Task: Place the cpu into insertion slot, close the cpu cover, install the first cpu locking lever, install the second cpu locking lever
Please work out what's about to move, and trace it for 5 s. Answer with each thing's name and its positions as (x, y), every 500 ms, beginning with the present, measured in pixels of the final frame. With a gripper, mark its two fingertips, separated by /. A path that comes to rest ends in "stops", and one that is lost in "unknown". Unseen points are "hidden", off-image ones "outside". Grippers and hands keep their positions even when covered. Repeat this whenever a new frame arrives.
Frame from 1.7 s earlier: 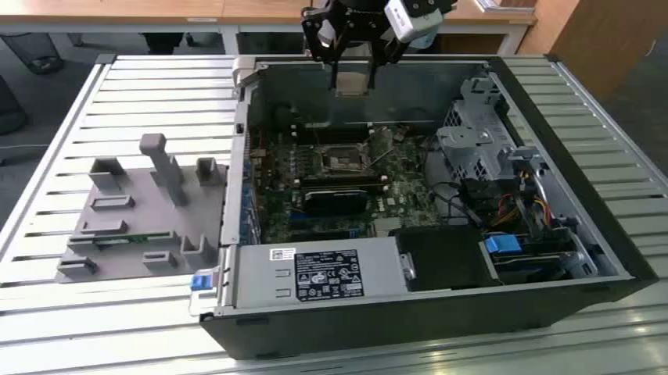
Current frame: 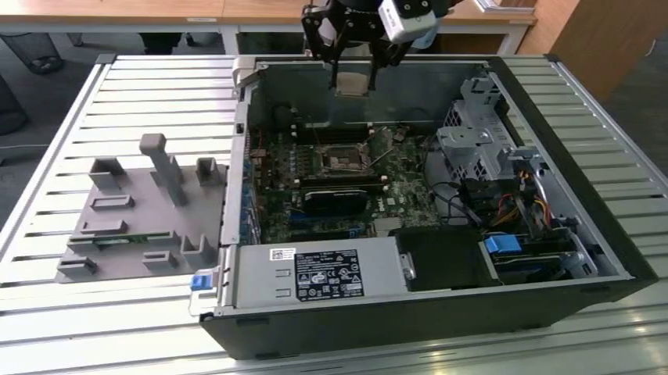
gripper: (366, 92)/(335, 90) (367, 93)/(336, 89) (368, 94)/(337, 88) (368, 95)/(338, 88) (369, 96)/(340, 88) (369, 98)/(341, 88) (370, 99)/(343, 87) (370, 101)/(344, 88) stops

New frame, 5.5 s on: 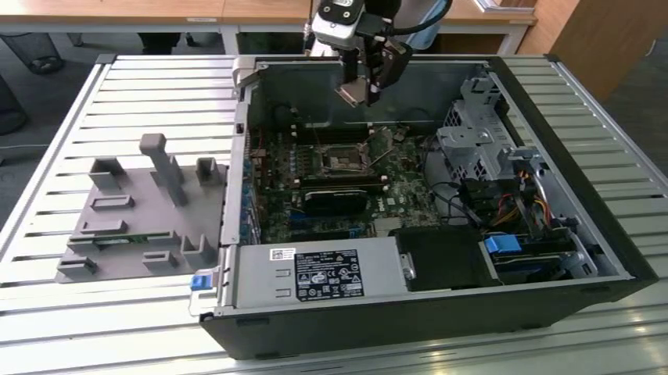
square silver CPU: (357, 92) (357, 93) (357, 95) (357, 97) (357, 99) (356, 102) (355, 106) (353, 110) (353, 112) (353, 115) (352, 118)
gripper: (369, 107)/(350, 90) (368, 109)/(352, 91) (368, 112)/(353, 93) (366, 114)/(354, 95) (365, 117)/(355, 97) (363, 120)/(354, 100) (360, 123)/(353, 103) (358, 127)/(353, 108) (357, 131)/(352, 111) stops

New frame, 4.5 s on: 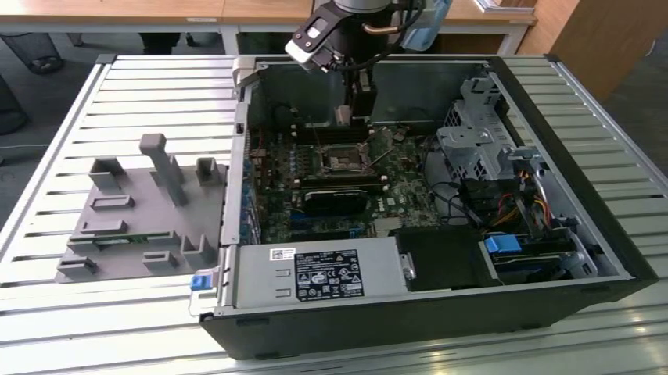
square silver CPU: (353, 115) (352, 118) (352, 121) (351, 124) (351, 126) (351, 128) (350, 132) (349, 135) (348, 139) stops
gripper: (355, 131)/(351, 111) (354, 134)/(350, 115) (354, 138)/(349, 118) (354, 140)/(349, 121) (353, 141)/(349, 122) (352, 144)/(348, 125) (351, 146)/(348, 127) (350, 150)/(347, 131) (350, 153)/(346, 135) stops

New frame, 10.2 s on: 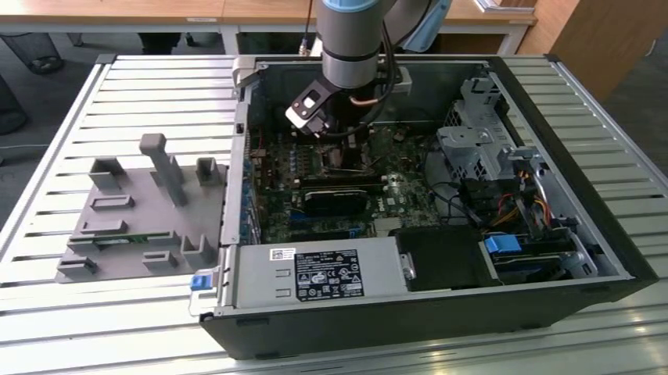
gripper: (346, 172)/(343, 154) (346, 173)/(343, 154) (346, 173)/(343, 154) (346, 174)/(343, 153) (346, 174)/(343, 153) (346, 173)/(343, 152) (346, 171)/(343, 150) (346, 169)/(343, 151) (346, 165)/(344, 154) (345, 159)/(345, 158) (345, 158)/(345, 158)

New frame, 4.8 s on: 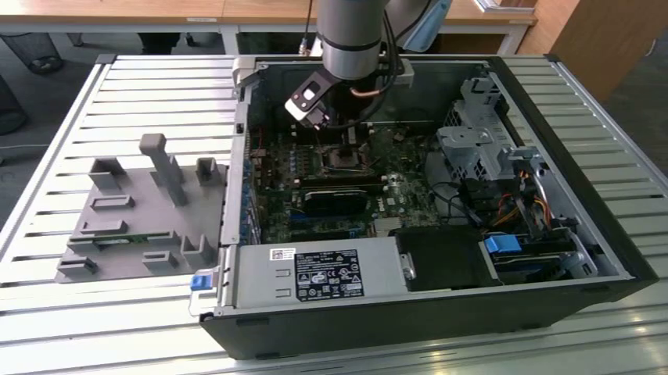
gripper: (345, 159)/(345, 158) (345, 158)/(345, 158) (345, 158)/(345, 157) (345, 157)/(345, 157) (345, 156)/(345, 155) (345, 154)/(345, 154) (346, 152)/(346, 152) (346, 150)/(346, 150) (346, 148)/(346, 147) (347, 144)/(347, 143) (347, 139)/(347, 139)

